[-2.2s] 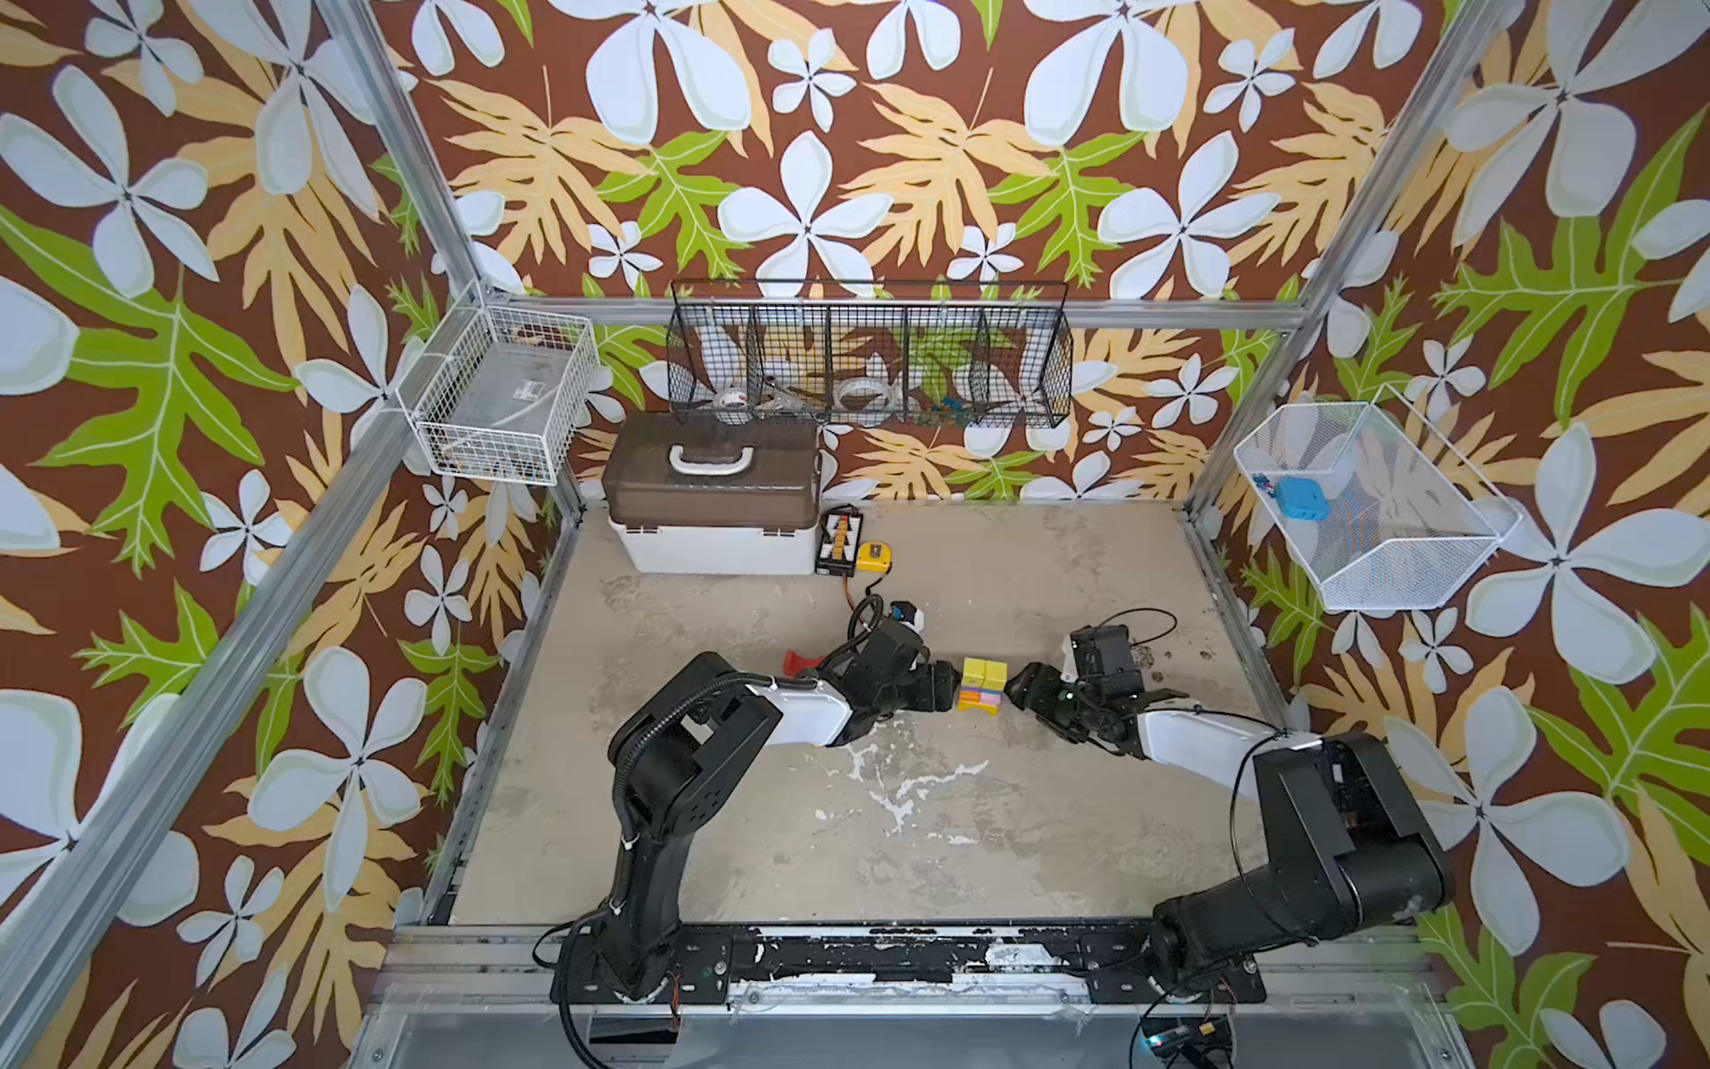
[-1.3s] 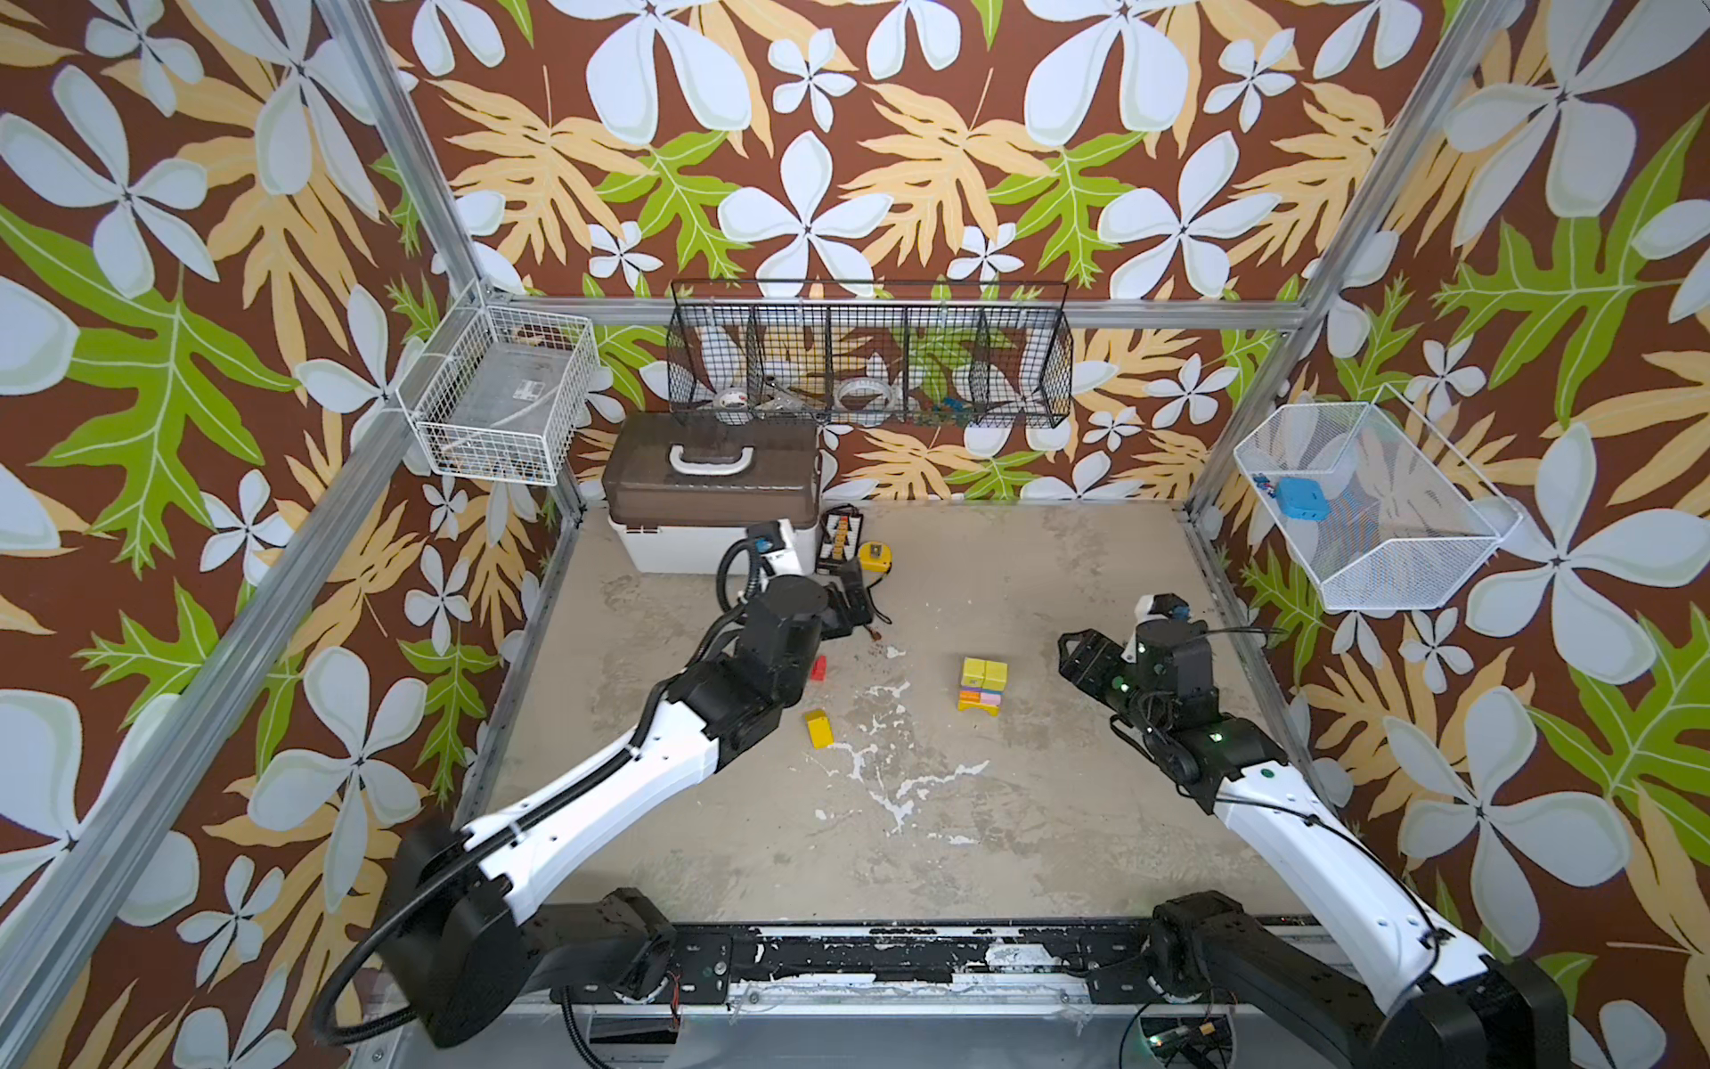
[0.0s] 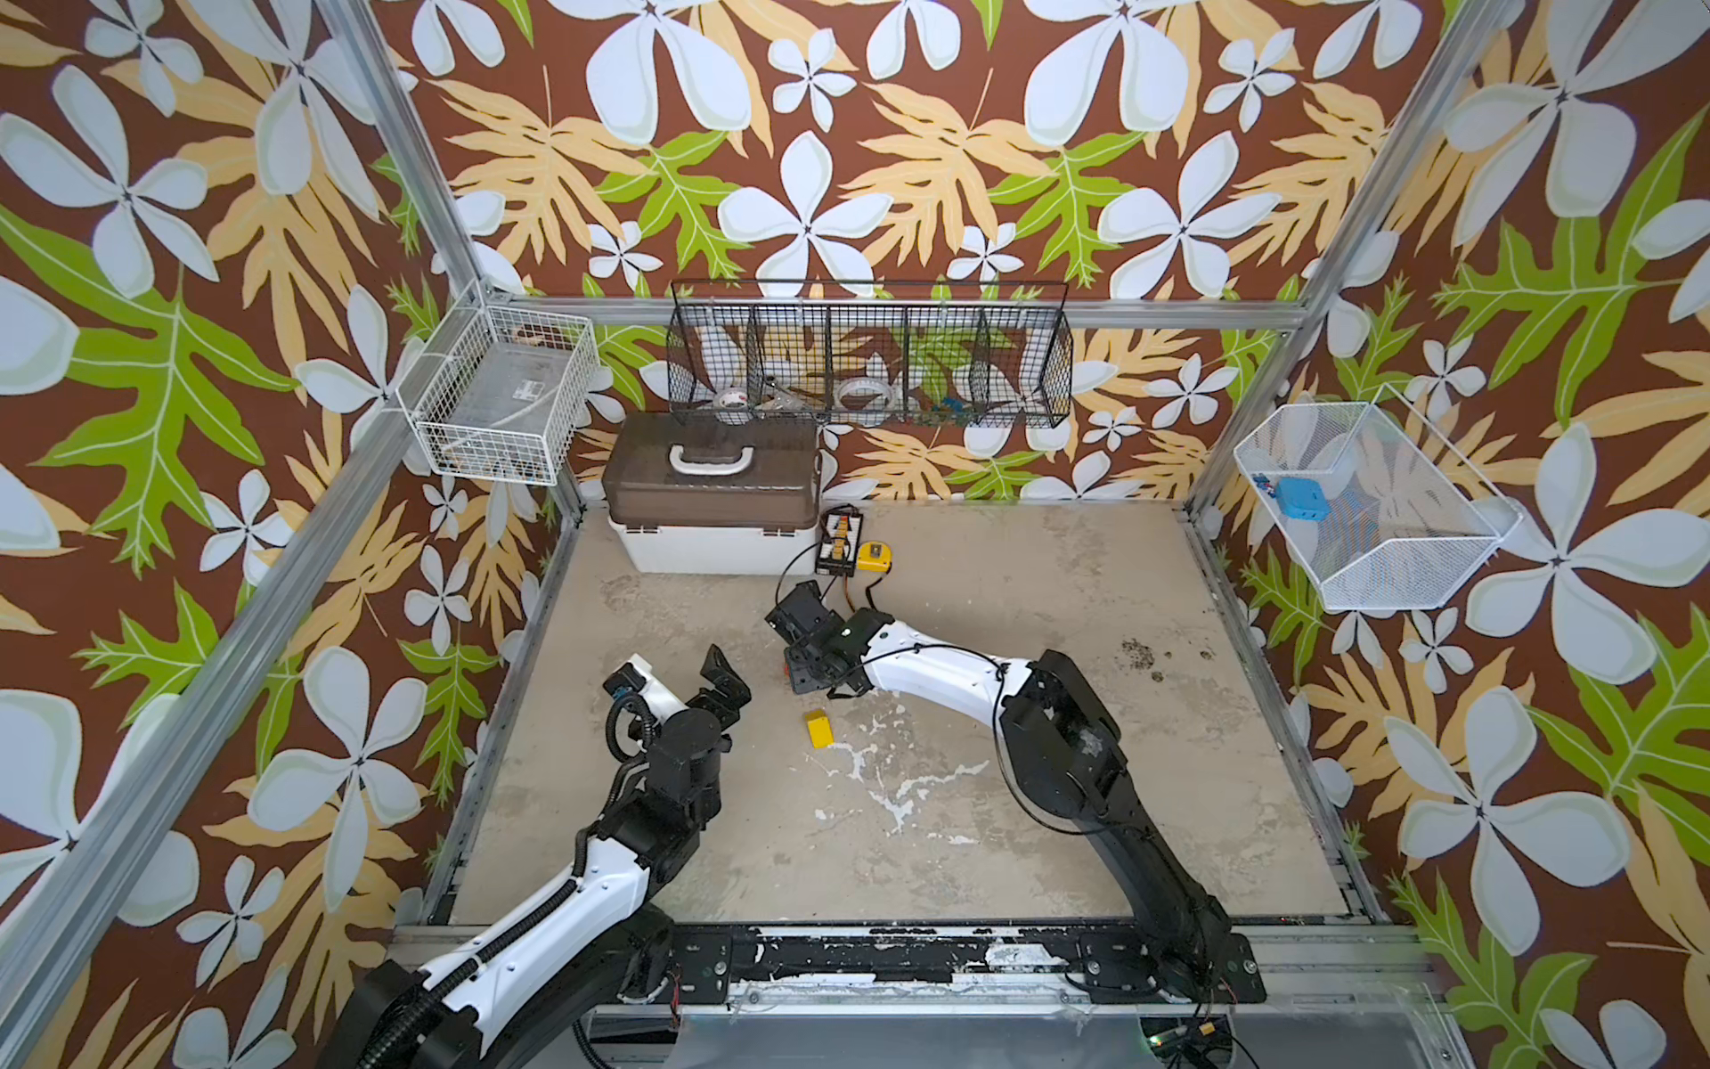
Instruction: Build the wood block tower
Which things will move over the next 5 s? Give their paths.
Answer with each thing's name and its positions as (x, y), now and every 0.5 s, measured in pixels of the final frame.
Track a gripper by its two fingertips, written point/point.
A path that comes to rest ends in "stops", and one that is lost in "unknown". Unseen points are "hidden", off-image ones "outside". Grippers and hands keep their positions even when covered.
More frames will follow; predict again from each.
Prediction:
red arch block: (804, 665) (807, 665) (807, 665) (807, 668) (866, 648) (928, 634) (977, 649) (986, 658) stops
robot's left gripper: (662, 687)/(715, 649) (663, 686)/(716, 648) (666, 686)/(720, 649) (669, 684)/(723, 648) (667, 681)/(721, 645) (718, 670)/(775, 655) (809, 656)/(856, 664) stops
robot's right gripper: (799, 669)/(834, 659) (819, 666)/(839, 661) (818, 660)/(828, 657) (822, 657)/(827, 656) (841, 637)/(846, 635) (965, 634)/(971, 634) (997, 651)/(1002, 651) stops

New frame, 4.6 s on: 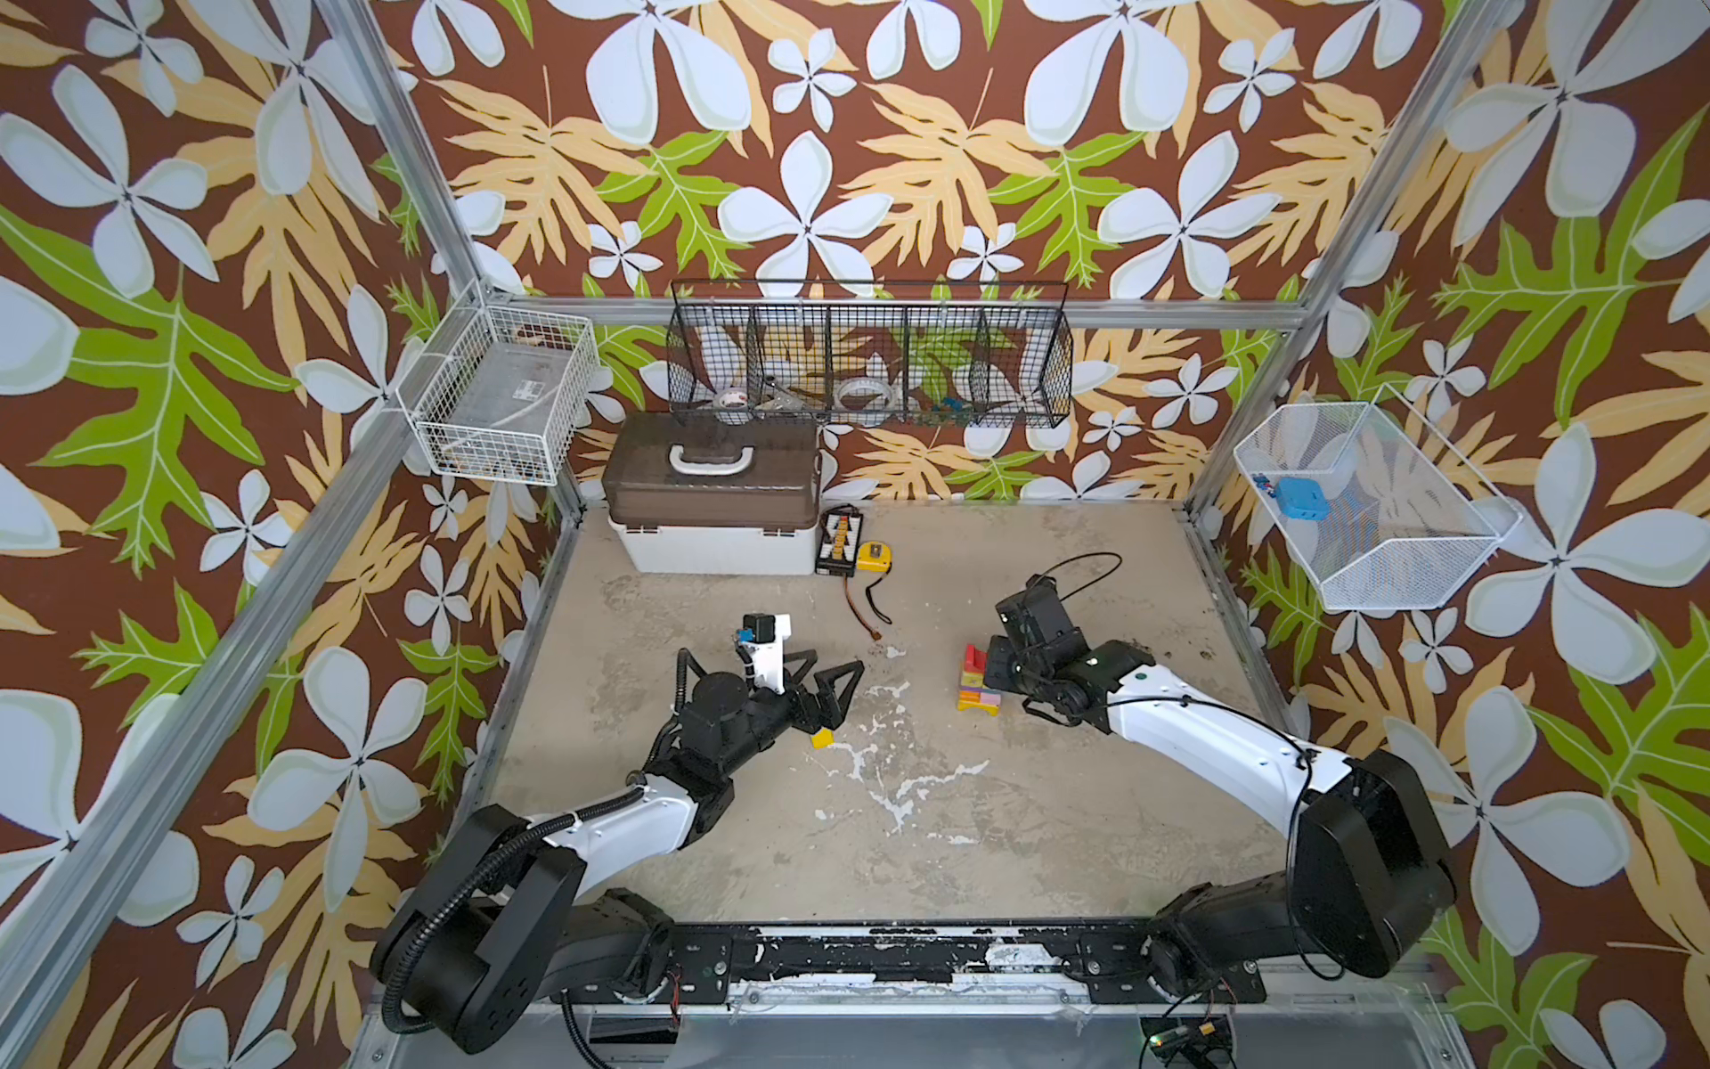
robot's left gripper: (817, 654)/(861, 666) (817, 655)/(862, 667) (818, 654)/(863, 667) (819, 654)/(864, 667) (820, 656)/(864, 668) (822, 657)/(867, 670) (823, 657)/(867, 669) (823, 657)/(868, 670) (726, 666)/(783, 650) (666, 685)/(723, 650) (665, 686)/(720, 650)
robot's right gripper: (1001, 659)/(1006, 660) (1001, 660)/(1007, 661) (1002, 660)/(1008, 661) (998, 662)/(1008, 664) (998, 662)/(1010, 665) (1000, 661)/(1012, 663) (997, 661)/(1008, 663) (991, 658)/(1014, 663) (949, 644)/(1002, 642) (806, 733)/(848, 708) (799, 749)/(833, 727)

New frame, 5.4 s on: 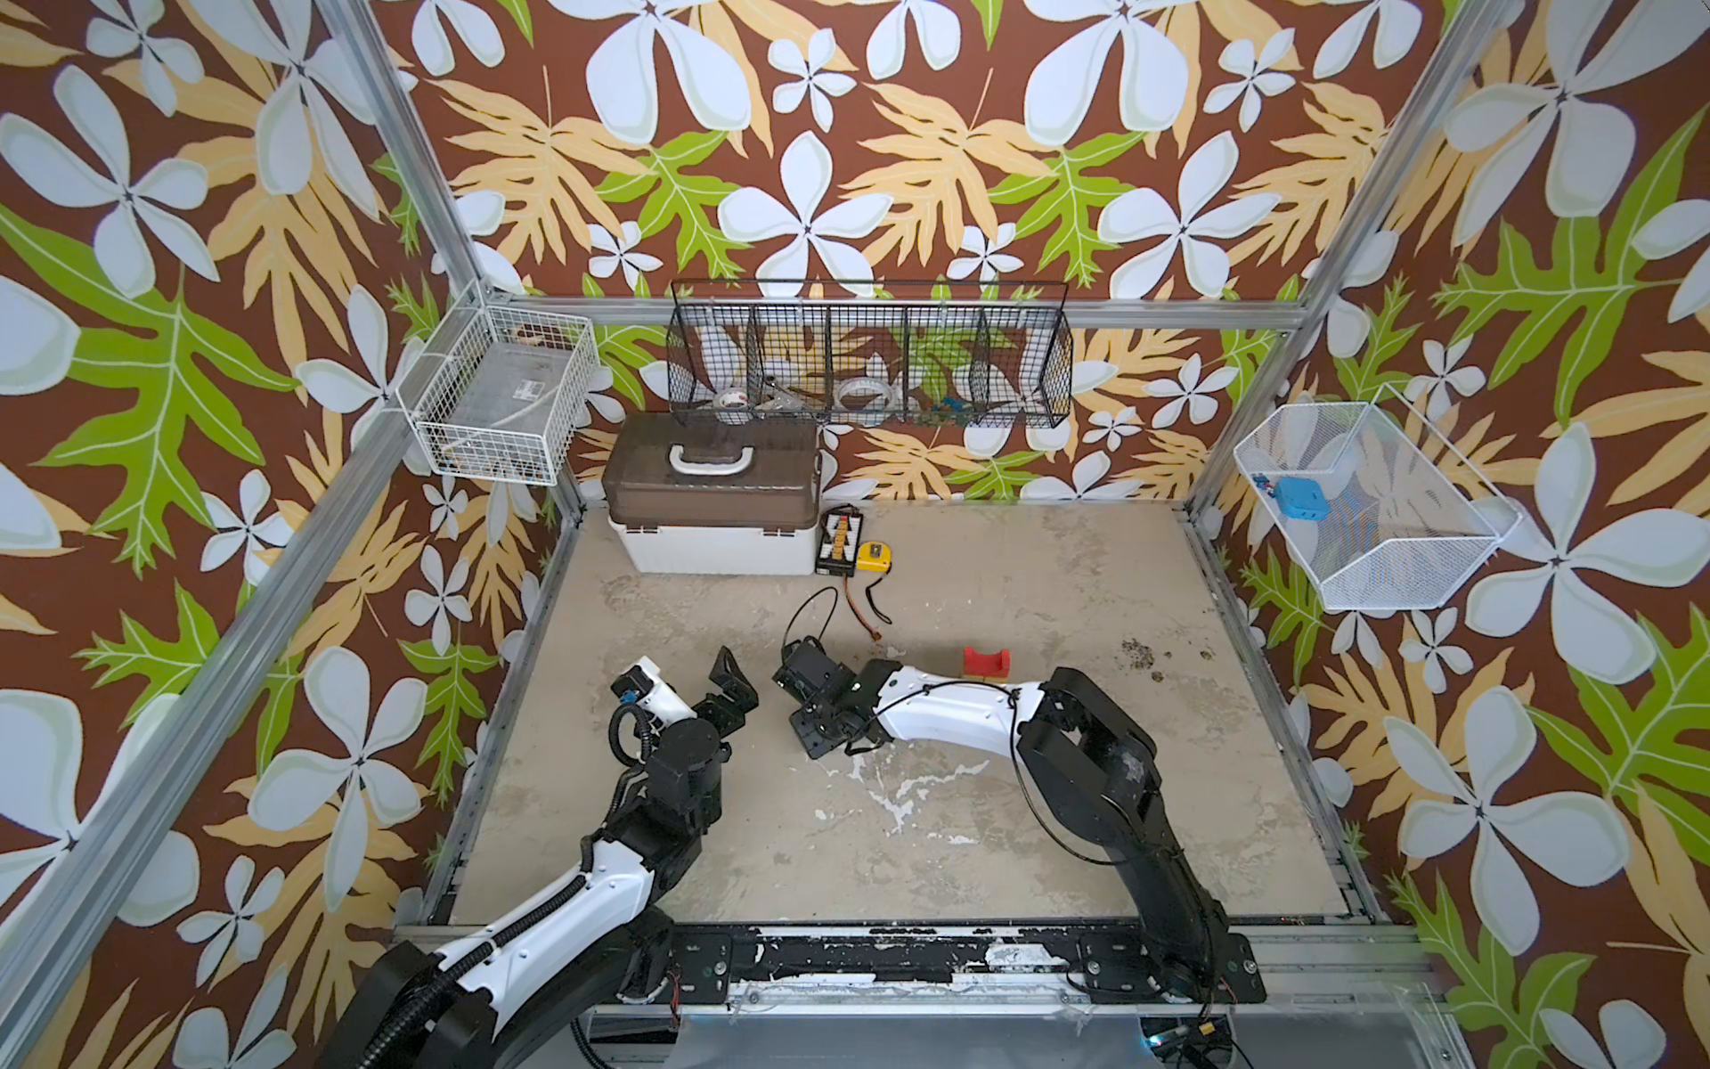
robot's right gripper: (805, 733)/(830, 718) (812, 729)/(827, 720) (874, 628)/(893, 618) (936, 631)/(945, 610) (951, 689)/(948, 670) (989, 676)/(988, 657) (985, 668)/(984, 650) stops

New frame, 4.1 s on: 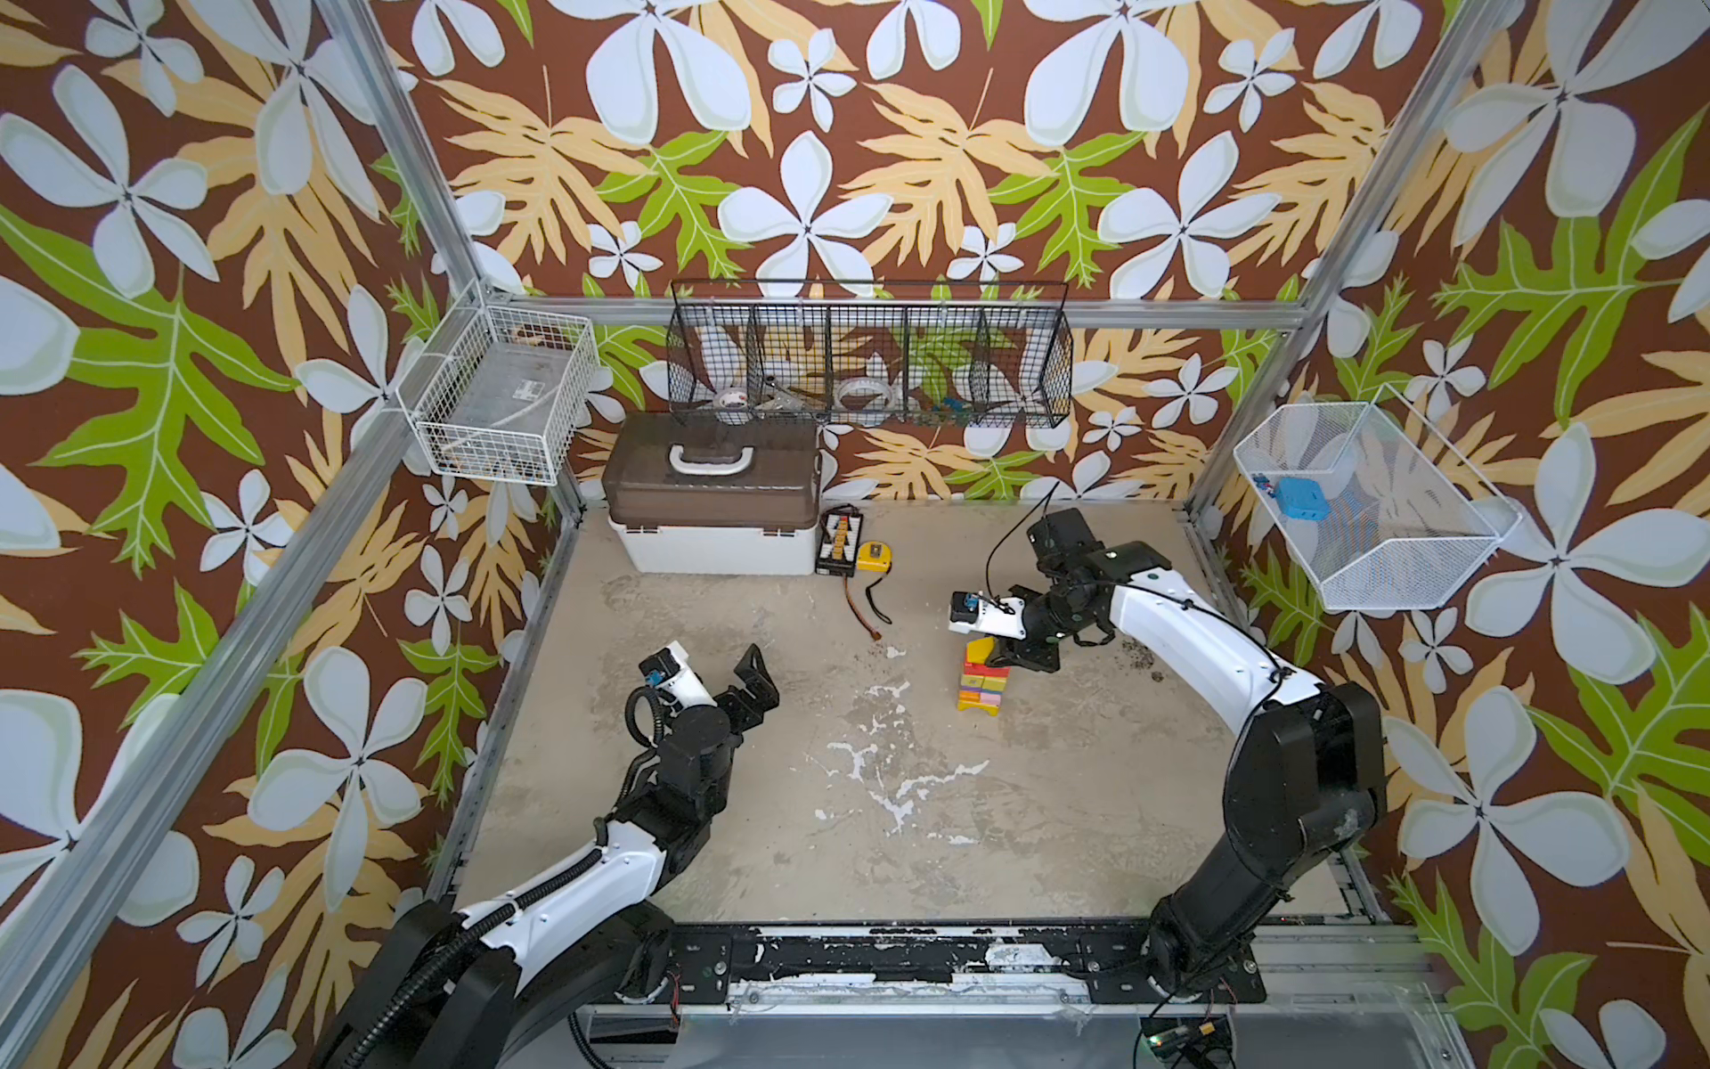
robot's left gripper: (697, 676)/(754, 649) (698, 676)/(755, 649) (698, 676)/(755, 649) (699, 676)/(755, 648) (699, 676)/(756, 649) (699, 676)/(756, 649) (699, 675)/(757, 648) (699, 675)/(757, 648) (674, 673)/(736, 646) (622, 685)/(697, 663) (614, 678)/(687, 660)
robot's right gripper: (987, 664)/(987, 646) (986, 663)/(986, 646) (986, 661)/(987, 644) (987, 661)/(987, 644) (988, 665)/(988, 646) (985, 666)/(986, 645) (985, 669)/(985, 643) (985, 680)/(986, 614) (1036, 619)/(1080, 558) (1121, 683)/(1195, 694) (1105, 668)/(1175, 677)

